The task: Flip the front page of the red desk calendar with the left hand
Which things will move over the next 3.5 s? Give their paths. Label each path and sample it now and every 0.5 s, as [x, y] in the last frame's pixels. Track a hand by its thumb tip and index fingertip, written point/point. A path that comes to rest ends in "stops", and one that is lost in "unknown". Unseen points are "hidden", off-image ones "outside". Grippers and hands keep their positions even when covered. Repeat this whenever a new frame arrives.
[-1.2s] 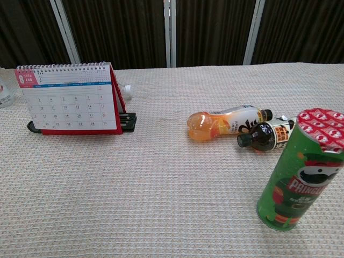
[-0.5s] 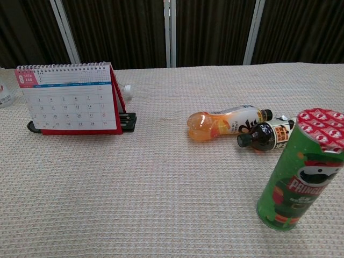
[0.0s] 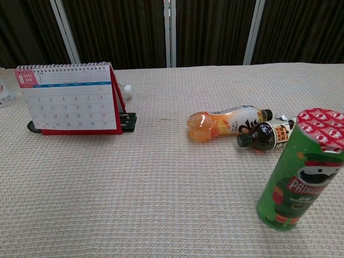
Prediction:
white calendar front page: [68, 99] [68, 99] [68, 98] [68, 96] [70, 67] [70, 49] [73, 61] [76, 78]
left robot hand: outside [0, 157]/[25, 119] [9, 160]/[36, 122] [13, 154]/[54, 116] [23, 130]/[66, 98] [34, 81]/[48, 35] [40, 87]/[50, 37] [44, 109]/[58, 58]

